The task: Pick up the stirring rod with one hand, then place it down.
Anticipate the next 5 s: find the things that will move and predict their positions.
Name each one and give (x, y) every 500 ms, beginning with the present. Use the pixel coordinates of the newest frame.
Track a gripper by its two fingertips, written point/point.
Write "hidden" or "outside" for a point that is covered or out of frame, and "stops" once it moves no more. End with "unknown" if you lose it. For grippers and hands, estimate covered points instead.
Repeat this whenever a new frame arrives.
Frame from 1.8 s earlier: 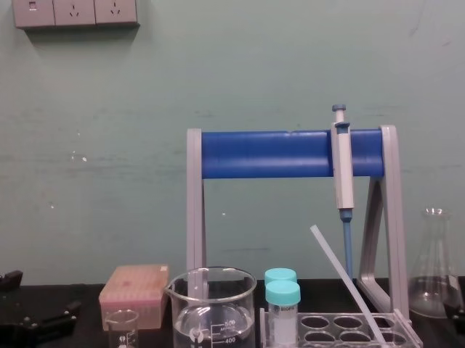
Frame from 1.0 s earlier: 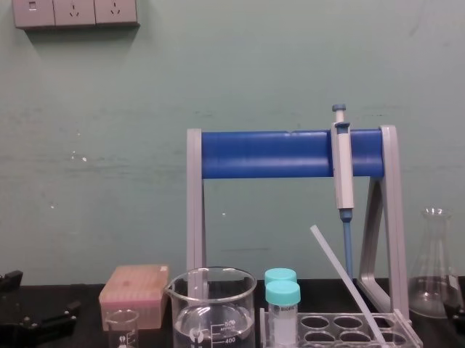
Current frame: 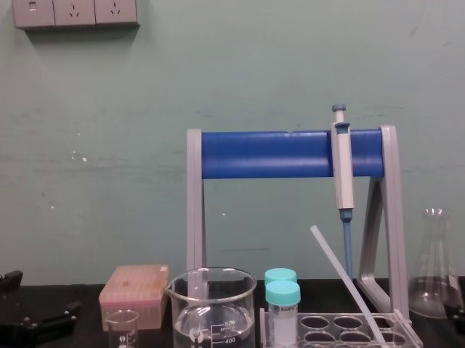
right black gripper: (448, 310)/(464, 279) (448, 310)/(464, 279) (448, 310)/(464, 279) (417, 260)/(460, 225) (361, 240)/(401, 203) (336, 252)/(371, 221) (319, 270)/(350, 245) (310, 280)/(338, 259) (311, 278)/(335, 260) (315, 274)/(332, 262) (320, 272)/(331, 264)

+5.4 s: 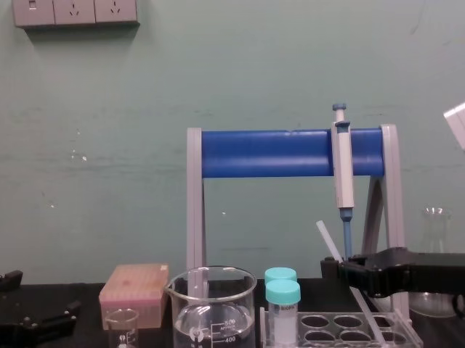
white translucent stirring rod: (360, 301) (370, 226) (381, 139) (400, 187) stops
right black gripper: (325, 270)/(330, 265) (342, 188)/(348, 184) (362, 96)/(368, 92) (380, 145)/(387, 141) stops

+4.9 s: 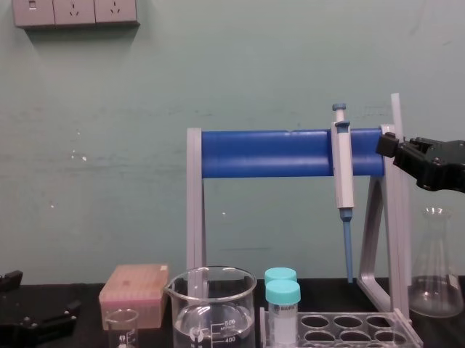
white translucent stirring rod: (403, 189) (403, 189) (400, 192) (390, 208) (381, 227) (373, 245) (368, 263) (366, 281) (365, 288) (362, 296) (359, 302)
right black gripper: (381, 146)/(387, 141) (381, 146)/(387, 141) (378, 149)/(385, 145) (366, 167)/(373, 163) (356, 186)/(362, 182) (346, 205)/(352, 200) (340, 224)/(345, 219) (337, 243)/(342, 238) (336, 249)/(341, 244) (330, 251)/(341, 240) (324, 256)/(344, 236)

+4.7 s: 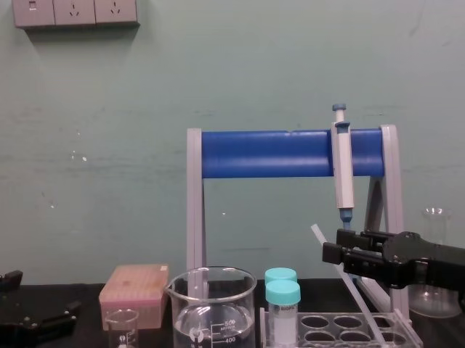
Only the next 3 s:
right black gripper: (326, 252)/(341, 238) (323, 258)/(347, 234) (330, 189)/(362, 163) (379, 188)/(421, 166) (421, 249)/(462, 228) (427, 277)/(464, 255) (427, 275)/(464, 253)

